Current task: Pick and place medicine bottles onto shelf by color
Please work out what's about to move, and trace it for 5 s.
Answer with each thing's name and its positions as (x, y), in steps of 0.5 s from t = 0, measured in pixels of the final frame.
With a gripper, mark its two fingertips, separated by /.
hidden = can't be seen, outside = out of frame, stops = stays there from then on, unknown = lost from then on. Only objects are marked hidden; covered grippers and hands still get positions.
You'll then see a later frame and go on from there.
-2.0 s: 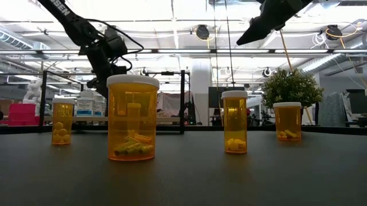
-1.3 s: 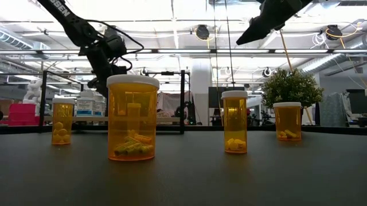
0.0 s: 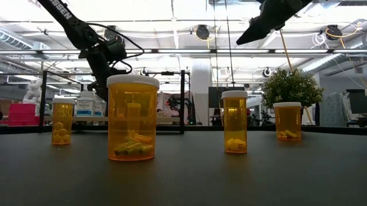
short wide amber pill bottle: (288, 121) (288, 121) (288, 121) (288, 121) (288, 121) (288, 121) (287, 121) (287, 120) (277, 111) (248, 81) (217, 50)
left gripper: (116, 102)/(126, 101) (114, 103)/(128, 101) (112, 89)/(127, 87) (118, 75)/(130, 73) (127, 64)/(137, 61) (137, 54)/(145, 48) (141, 48)/(148, 42) (143, 46)/(149, 40) (147, 37)/(152, 31) (152, 23)/(157, 17) (158, 18)/(161, 10)
right gripper: (238, 45)/(236, 42) (238, 45)/(236, 42) (240, 38)/(237, 44) (252, 46)/(246, 55) (269, 65)/(261, 71) (287, 84)/(276, 88) (293, 97)/(282, 98) (291, 106)/(283, 102) (281, 103)/(276, 97) (251, 75)/(249, 68) (220, 47)/(220, 39)

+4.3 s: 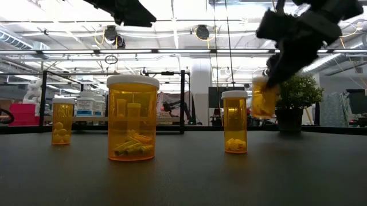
short wide amber pill bottle: (264, 97) (224, 57) (207, 39) (204, 52) (202, 61) (202, 61) (203, 61) (204, 61) (208, 62) (221, 114) (224, 126)
left gripper: (151, 26)/(156, 20) (154, 19)/(158, 12) (165, 17)/(166, 7) (186, 38)/(192, 32) (202, 52)/(209, 50) (203, 52)/(210, 51) (203, 52)/(210, 51) (204, 52)/(210, 51) (204, 51)/(208, 49) (202, 53)/(205, 51) (195, 61)/(199, 58)
right gripper: (267, 89)/(264, 84) (227, 54)/(227, 46) (210, 36)/(209, 30) (207, 48)/(207, 42) (205, 55)/(206, 50) (205, 55)/(206, 50) (205, 55)/(207, 50) (206, 55)/(207, 50) (207, 55)/(207, 51) (211, 62)/(210, 59) (225, 85)/(223, 83)

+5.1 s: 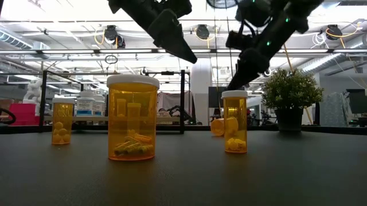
short wide amber pill bottle: (224, 126) (224, 126) (224, 126) (223, 126) (223, 126) (221, 126) (219, 126) (219, 126) (219, 116) (206, 69) (208, 48)
left gripper: (194, 63)/(197, 60) (195, 62)/(198, 58) (211, 68)/(218, 62) (216, 89)/(227, 86) (220, 106)/(233, 102) (220, 117)/(233, 113) (223, 125)/(231, 120) (224, 133)/(229, 127) (223, 125)/(228, 119) (211, 76)/(207, 73) (216, 54)/(210, 48)
right gripper: (228, 90)/(226, 88) (237, 114)/(235, 111) (240, 121)/(236, 118) (241, 121)/(238, 118) (253, 109)/(251, 107) (257, 106)/(256, 104) (257, 106)/(256, 104) (257, 106)/(255, 103) (256, 105)/(255, 103) (244, 91)/(246, 84) (230, 75)/(233, 64)

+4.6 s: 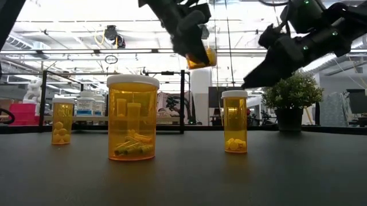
short wide amber pill bottle: (202, 58) (210, 45) (217, 32) (222, 26) (222, 31) (220, 33) (220, 40) (220, 50) (220, 58) (221, 61) (222, 62)
left gripper: (208, 64)/(201, 62) (217, 51)/(213, 45) (227, 38)/(224, 28) (233, 32)/(232, 19) (235, 38)/(233, 25) (221, 37)/(227, 26) (207, 33)/(210, 19) (206, 27)/(209, 12) (213, 35)/(219, 23) (213, 52)/(219, 44) (212, 57)/(219, 52)
right gripper: (241, 88)/(244, 80) (227, 71)/(230, 60) (212, 55)/(216, 40) (203, 46)/(208, 30) (205, 48)/(208, 33) (205, 51)/(209, 41) (207, 59)/(211, 50) (209, 69)/(212, 61) (212, 77)/(213, 70) (213, 79)/(214, 73) (213, 80)/(215, 74)

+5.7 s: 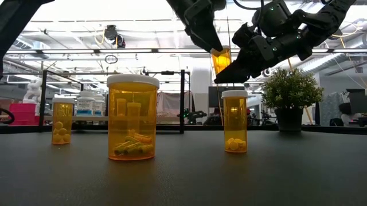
short wide amber pill bottle: (222, 63) (222, 63) (221, 64) (219, 65) (216, 66) (209, 67) (193, 56) (166, 61) (135, 70) (118, 89) (111, 102)
left gripper: (214, 54)/(222, 50) (214, 54)/(223, 50) (213, 55)/(221, 51) (211, 56)/(219, 53) (209, 57)/(216, 54) (202, 56)/(209, 54) (187, 46)/(193, 44) (160, 51)/(167, 50) (131, 61)/(138, 61) (115, 81)/(123, 82) (107, 93)/(116, 94)
right gripper: (214, 82)/(216, 76) (214, 82)/(216, 76) (214, 81)/(216, 75) (214, 82)/(216, 74) (214, 82)/(216, 73) (217, 78)/(220, 69) (219, 79)/(224, 70) (220, 80)/(225, 71) stops

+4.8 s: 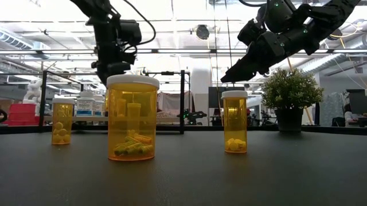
left gripper: (109, 92)/(118, 93) (104, 96)/(114, 96) (104, 96)/(114, 97) (106, 91)/(118, 92) (114, 80)/(124, 81) (127, 56)/(132, 52) (132, 35)/(134, 31) (131, 18)/(134, 15) (131, 49)/(136, 46) (114, 86)/(127, 84) (116, 92)/(133, 90)
right gripper: (221, 81)/(225, 73) (221, 81)/(225, 73) (221, 81)/(225, 73) (221, 81)/(225, 73) (221, 81)/(225, 73) (219, 78)/(220, 69) (218, 74)/(218, 62) (217, 68)/(218, 55) (220, 73)/(222, 61) stops

